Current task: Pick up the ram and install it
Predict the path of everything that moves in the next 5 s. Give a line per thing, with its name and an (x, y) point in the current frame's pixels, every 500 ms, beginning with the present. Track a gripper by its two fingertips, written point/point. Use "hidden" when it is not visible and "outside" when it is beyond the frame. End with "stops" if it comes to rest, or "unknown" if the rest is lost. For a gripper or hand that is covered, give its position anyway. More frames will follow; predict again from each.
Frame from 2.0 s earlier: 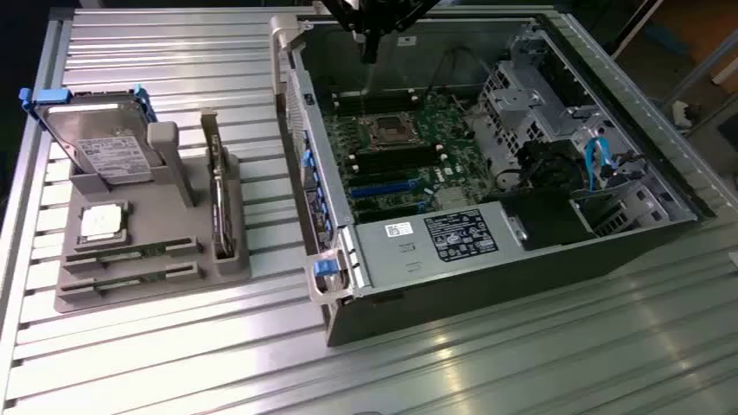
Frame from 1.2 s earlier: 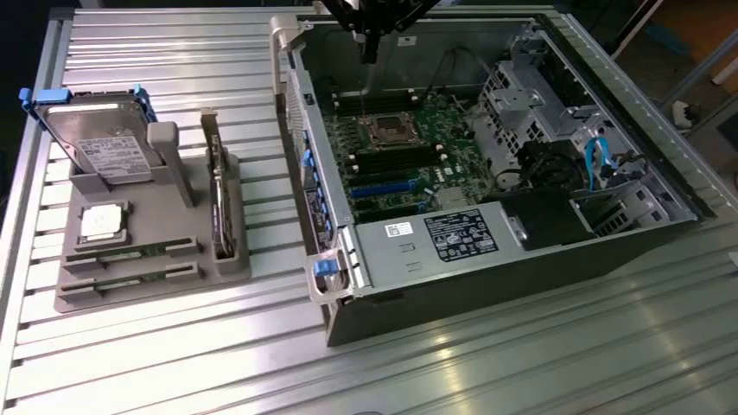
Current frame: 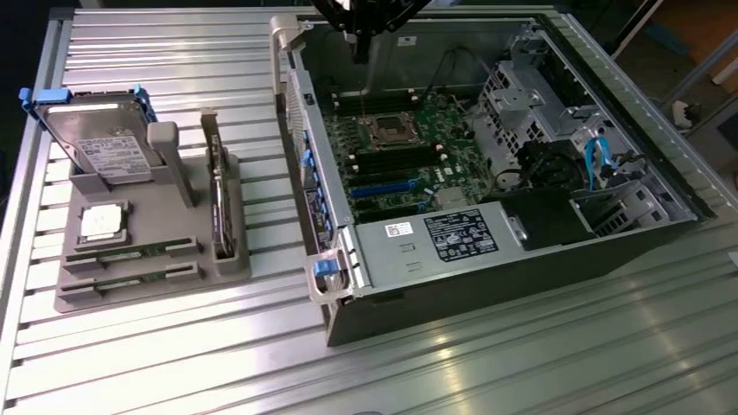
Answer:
gripper: (361, 53)/(361, 53) (354, 53)/(354, 53) (347, 54)/(347, 54) (340, 54)/(340, 54) (333, 55)/(333, 55) (326, 55)/(326, 55) (319, 55)/(319, 56) (312, 56)/(311, 56) (303, 56)/(302, 56) (293, 57)/(292, 57) (281, 58)/(281, 58)

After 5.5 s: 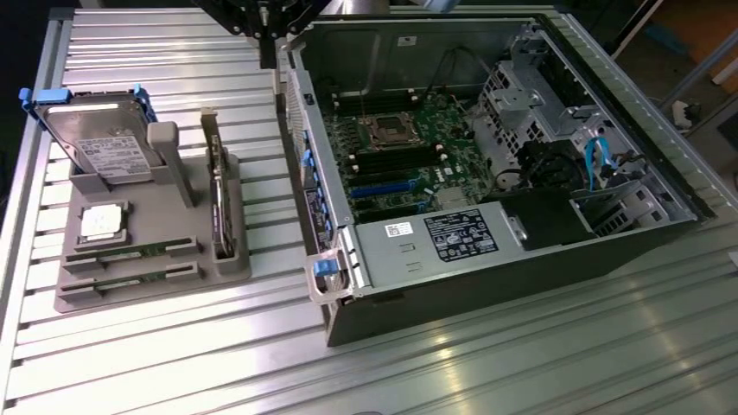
gripper: (270, 58)/(270, 58) (256, 59)/(255, 59) (241, 60)/(241, 60) (230, 61)/(229, 61) (217, 61)/(216, 62) (203, 62)/(202, 62) (190, 63)/(190, 63) (175, 64)/(174, 64) (158, 65)/(157, 65) (143, 66)/(142, 66) (124, 67)/(123, 67)

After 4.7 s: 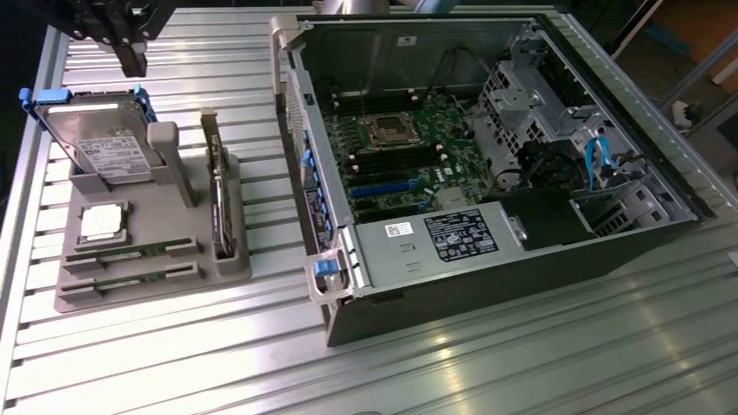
gripper: (136, 67)/(135, 67) (117, 68)/(117, 68) (110, 68)/(109, 68) (106, 68)/(105, 68) (99, 69)/(98, 69) (99, 69)/(98, 69) (99, 69)/(98, 69) (99, 70)/(98, 70) (98, 73)/(98, 73) (98, 77)/(97, 77) (98, 81)/(97, 81)

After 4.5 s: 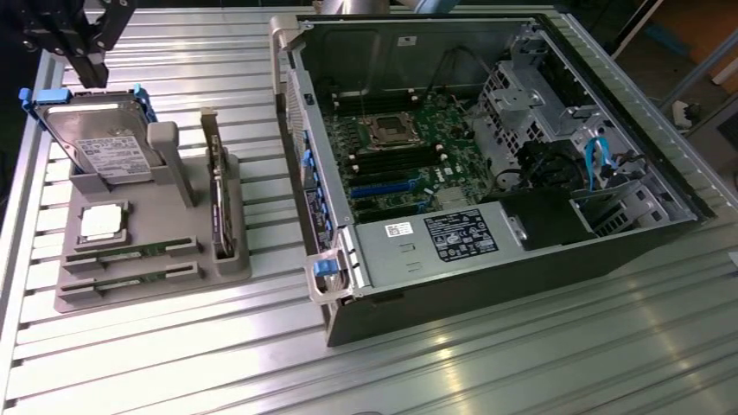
gripper: (98, 77)/(97, 77) (98, 81)/(97, 81) (97, 85)/(96, 85) (97, 91)/(96, 91) (96, 96)/(95, 96) (96, 100)/(95, 100) (95, 104)/(95, 104) (95, 108)/(94, 108) (95, 113)/(94, 114) stops

